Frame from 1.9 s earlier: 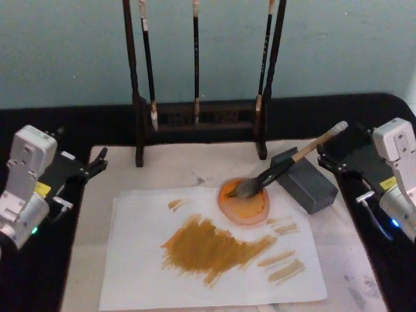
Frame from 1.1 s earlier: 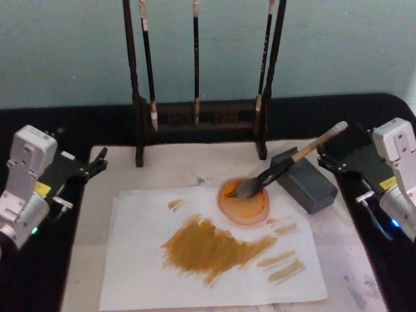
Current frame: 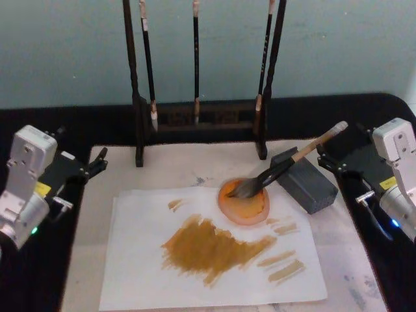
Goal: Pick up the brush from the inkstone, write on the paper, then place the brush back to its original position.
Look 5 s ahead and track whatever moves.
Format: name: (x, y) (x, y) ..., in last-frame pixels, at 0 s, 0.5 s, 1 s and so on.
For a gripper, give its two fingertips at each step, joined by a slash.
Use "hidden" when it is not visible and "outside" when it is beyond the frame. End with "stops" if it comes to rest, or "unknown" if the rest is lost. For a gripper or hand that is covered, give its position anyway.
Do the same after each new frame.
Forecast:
robot's right gripper: (319, 145)/(356, 123) (319, 145)/(356, 123) (316, 148)/(353, 128) (315, 140)/(348, 137) (317, 135)/(341, 150) (307, 129)/(328, 147) (305, 126)/(324, 144) (305, 126)/(324, 143) (309, 129)/(320, 139) (314, 133)/(317, 137) (314, 131)/(317, 135)

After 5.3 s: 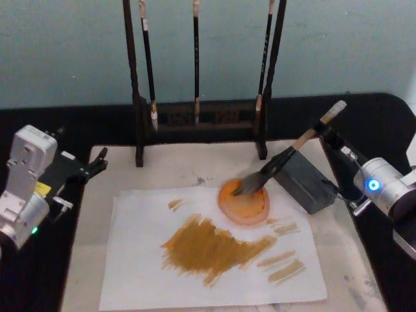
large calligraphy brush with wooden handle: (288, 151) (286, 138) (289, 139) (293, 160) (297, 181) (299, 194) (296, 196) (295, 200) (299, 202) (310, 200) (322, 196)
robot's right gripper: (313, 118)/(317, 121) (308, 100)/(312, 102) (302, 98)/(307, 97) (303, 113)/(309, 109) (301, 150)/(306, 144) (300, 160)/(306, 153) (296, 162)/(301, 155) (292, 168)/(298, 162) (298, 170)/(304, 164) (308, 169)/(314, 162) (322, 164)/(328, 158)

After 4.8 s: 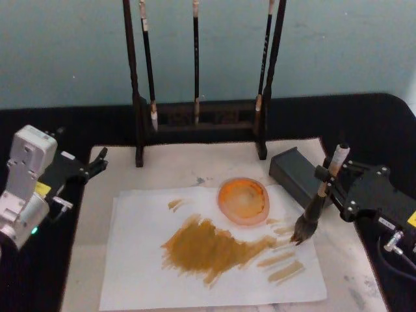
large calligraphy brush with wooden handle: (319, 197) (327, 195) (326, 175) (312, 143) (297, 125) (292, 127) (290, 143) (289, 153) (288, 158) (288, 160) (287, 161)
robot's right gripper: (318, 166)/(324, 159) (325, 164)/(331, 157) (328, 148)/(335, 141) (318, 111)/(325, 106) (310, 87)/(316, 85) (316, 87)/(320, 89) (314, 108)/(317, 111) (316, 118)/(318, 121) (313, 124)/(315, 127) (315, 127)/(317, 131) (313, 129)/(316, 132)

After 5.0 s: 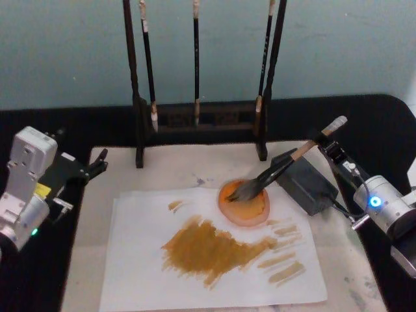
robot's right gripper: (313, 129)/(316, 132) (313, 130)/(316, 134) (311, 127)/(317, 135) (308, 123)/(319, 139) (307, 122)/(320, 142) (316, 128)/(329, 148) (320, 137)/(344, 149) (305, 148)/(343, 142) (303, 154)/(345, 138) stops

